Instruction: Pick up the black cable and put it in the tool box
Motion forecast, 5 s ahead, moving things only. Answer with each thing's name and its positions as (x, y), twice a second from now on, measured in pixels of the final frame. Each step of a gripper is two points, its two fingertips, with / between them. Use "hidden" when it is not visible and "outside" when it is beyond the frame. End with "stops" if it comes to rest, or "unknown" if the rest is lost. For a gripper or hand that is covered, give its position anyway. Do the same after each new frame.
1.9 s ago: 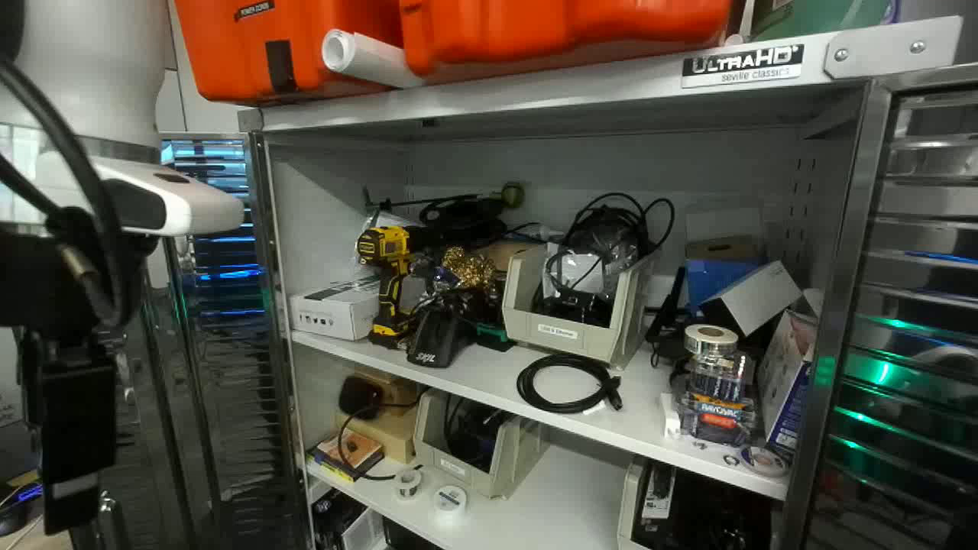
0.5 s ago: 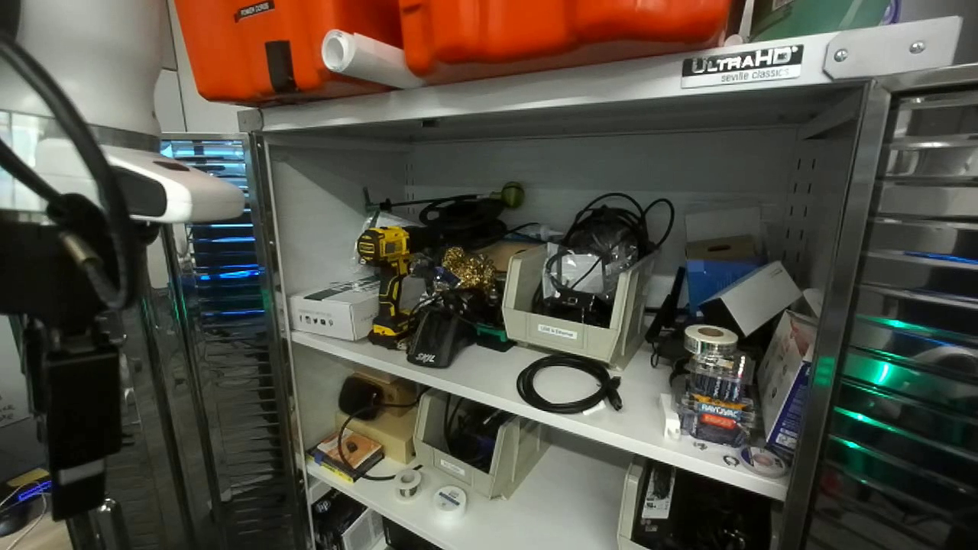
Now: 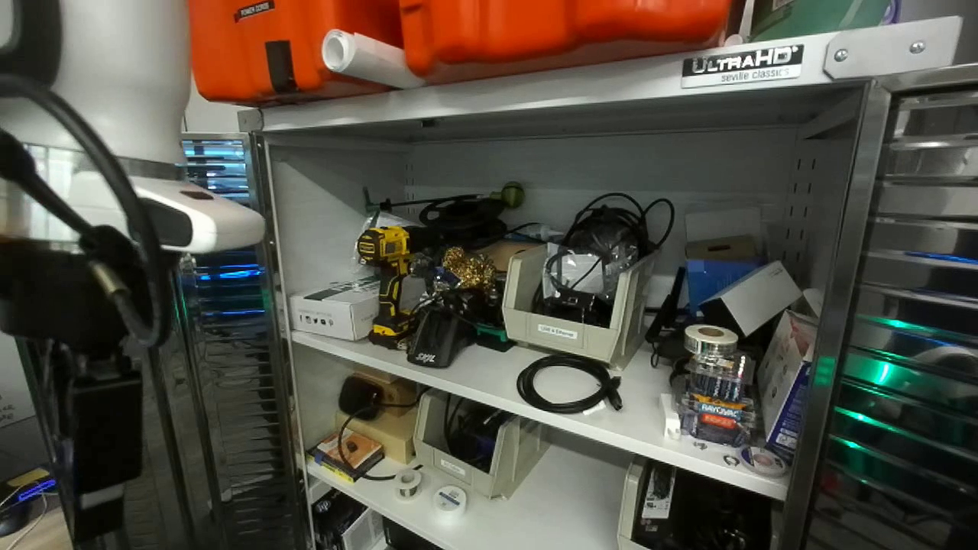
coiled black cable: (567, 383) (567, 383) (567, 383) (567, 383) (567, 383) (567, 383) (567, 383) (567, 383) (567, 383) (549, 392) (530, 400)
gripper: (101, 527)/(83, 457) (273, 535)/(240, 471) (420, 500)/(383, 449) (495, 490)/(459, 442) (551, 460)/(515, 414) (567, 433)/(536, 391) (574, 416)/(548, 376) (579, 440)/(553, 399) (578, 429)/(556, 397) (575, 427)/(567, 416) (563, 433)/(558, 426)

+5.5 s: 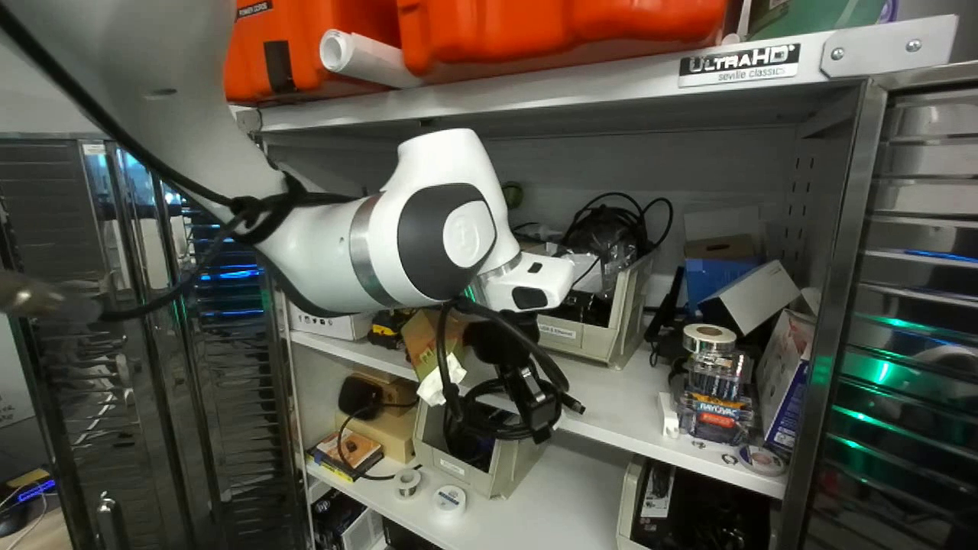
coiled black cable: (513, 408) (527, 378) (546, 347) (565, 309) (565, 285) (574, 280) (578, 280) (569, 272) (569, 280) stops
gripper: (543, 438)/(538, 431) (568, 393)/(561, 385) (569, 385)/(563, 377) (591, 334)/(585, 327) (591, 297)/(586, 290) (605, 296)/(601, 289) (611, 311)/(607, 304) (579, 275)/(576, 269) (588, 278)/(585, 272) (595, 295)/(579, 271) (592, 291)/(568, 259)

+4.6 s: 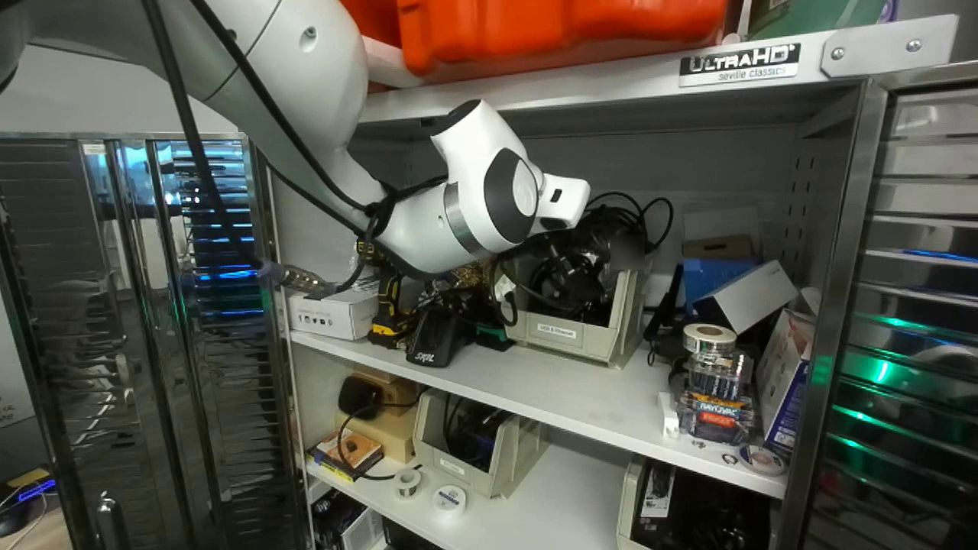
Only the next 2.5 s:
gripper: (595, 297)/(576, 269) (590, 294)/(565, 261) (535, 391)/(506, 354) (429, 404)/(393, 369) (320, 445)/(279, 402) (170, 367)/(135, 334)

